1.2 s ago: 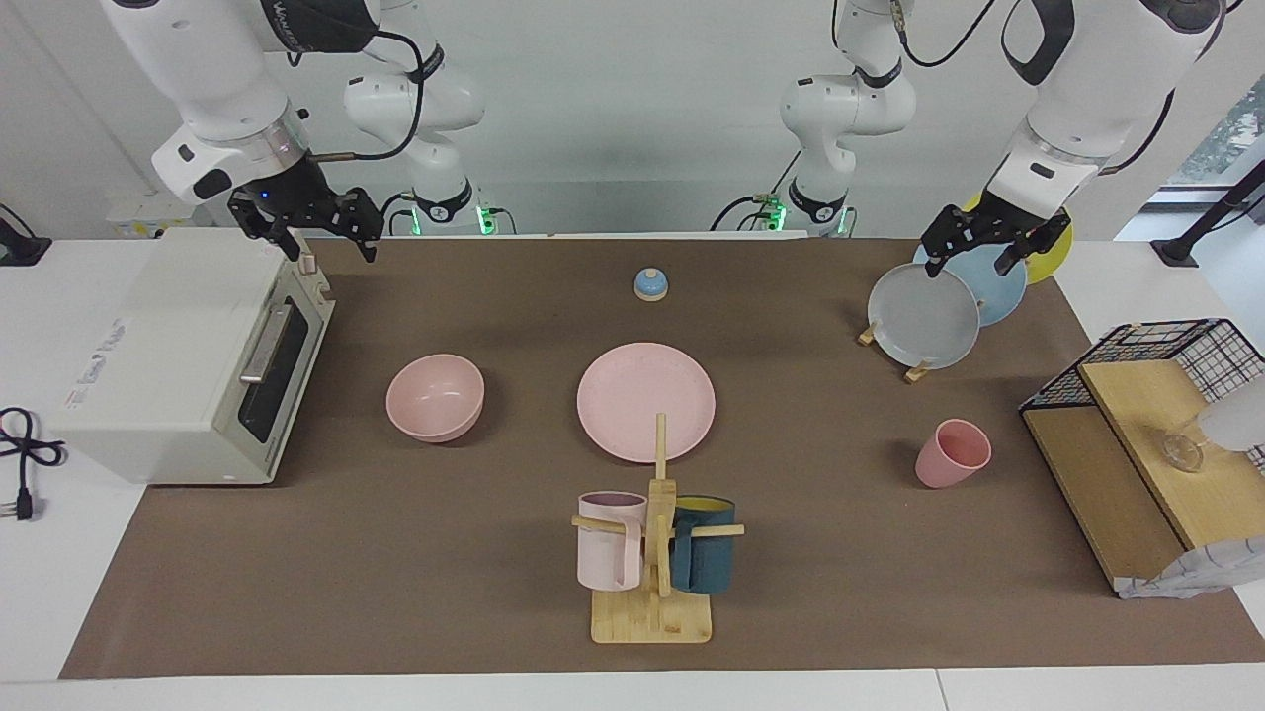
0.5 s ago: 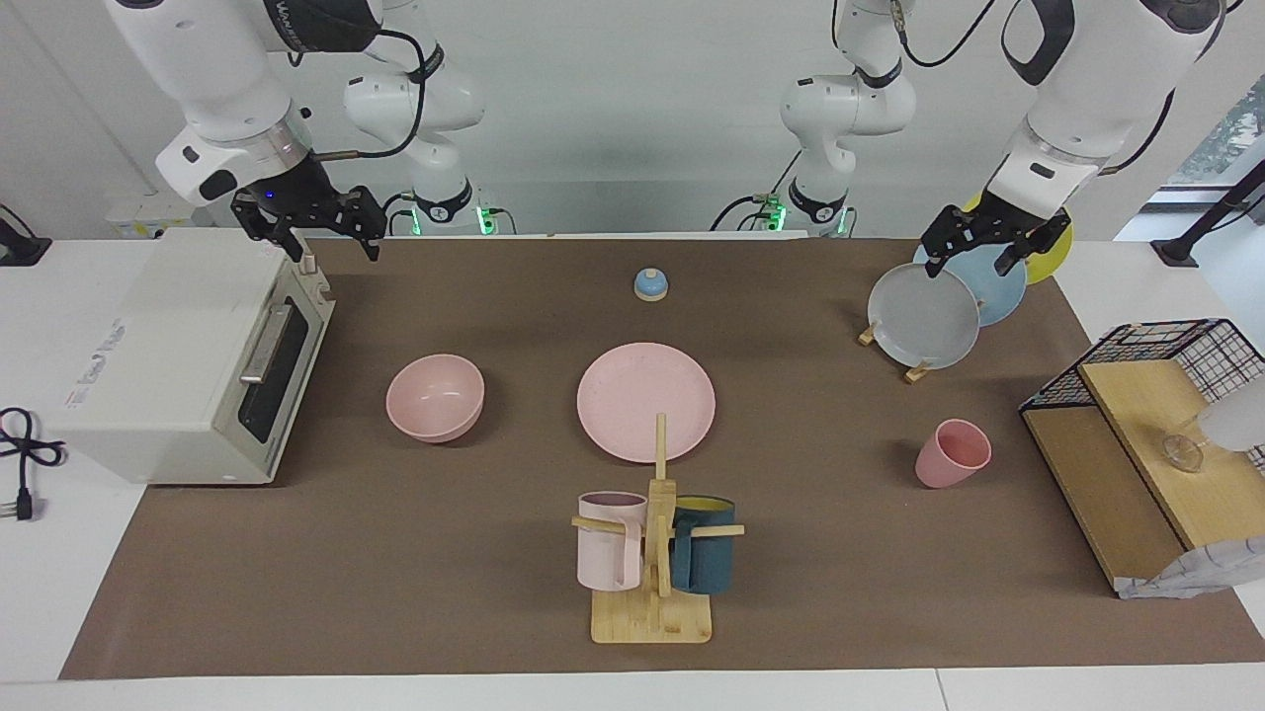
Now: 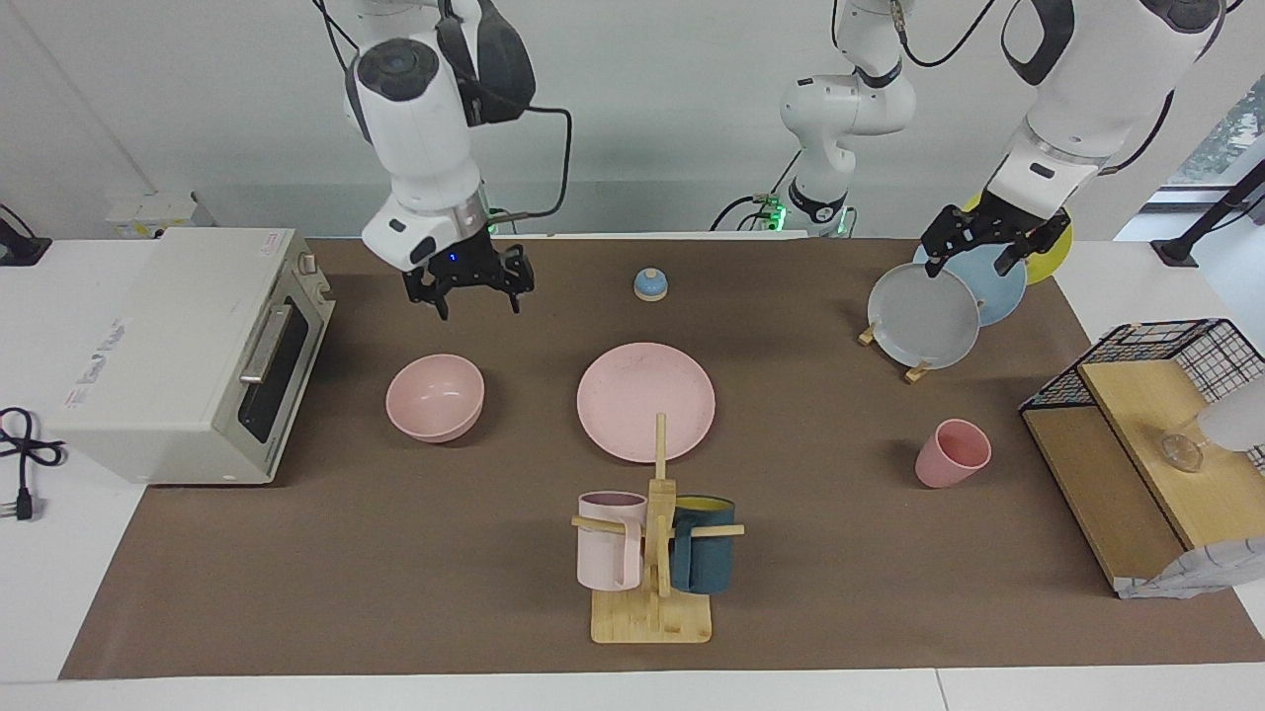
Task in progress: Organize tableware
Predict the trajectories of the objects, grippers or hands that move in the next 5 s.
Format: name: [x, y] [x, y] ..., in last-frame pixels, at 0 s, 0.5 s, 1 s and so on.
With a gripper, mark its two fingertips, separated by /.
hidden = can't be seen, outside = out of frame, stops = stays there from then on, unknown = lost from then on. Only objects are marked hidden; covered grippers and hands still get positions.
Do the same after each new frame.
pink bowl: [435, 397] [435, 397] [435, 397] [445, 393] [510, 374] [632, 381] stops
pink handleless cup: [953, 452] [953, 452] [953, 452] [953, 452] [953, 452] [953, 452] [953, 452] [953, 452] [953, 452] [944, 412] [796, 344]
robot's left gripper: [935, 272]/[999, 270] [935, 272]/[999, 270] [935, 272]/[999, 270] [934, 272]/[999, 270] [935, 283]/[999, 280] [919, 404]/[978, 399] [926, 443]/[982, 435] [915, 453]/[967, 445] [924, 459]/[935, 457] [926, 418]/[928, 418] [770, 344]/[773, 344]
robot's right gripper: [443, 311]/[509, 305] [457, 375]/[514, 371] [457, 386]/[504, 381] [474, 393]/[485, 392] [557, 363]/[559, 363] [679, 379]/[682, 379] [693, 382]/[695, 382] [652, 377]/[680, 378] [447, 314]/[519, 319] [325, 258]/[400, 262] [304, 267]/[379, 265]

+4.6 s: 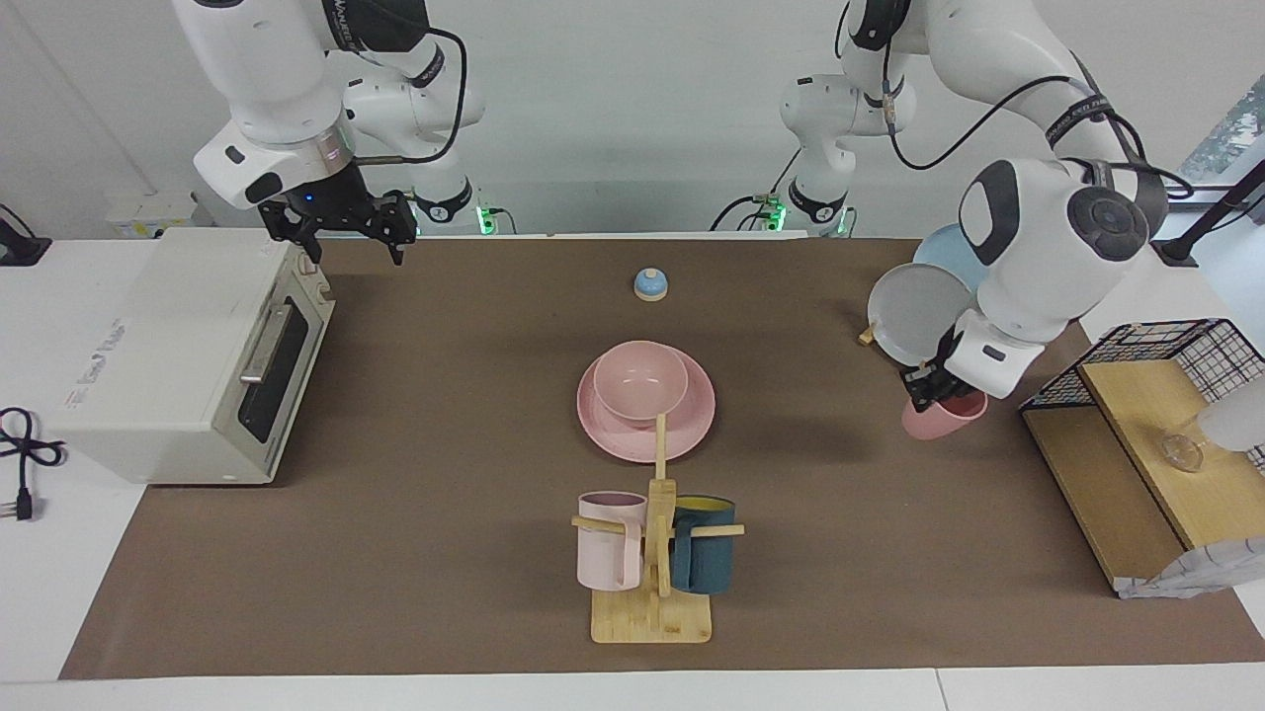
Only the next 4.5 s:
pink handleless cup: [943, 405] [775, 335] [665, 342] [650, 363] [643, 374] stops
robot's left gripper: [918, 406]/[921, 406] [748, 337]/[750, 336] [637, 346]/[639, 345] [621, 369]/[624, 368] [624, 385]/[626, 384] [623, 389]/[625, 388] [607, 390]/[647, 374] [740, 331]/[797, 311] [937, 277]/[999, 266] [937, 267]/[998, 259]
robot's right gripper: [320, 259]/[395, 260] [304, 268]/[378, 266] [296, 271]/[370, 269] [290, 271]/[364, 270] [290, 271]/[364, 270] [278, 270]/[350, 270] stops

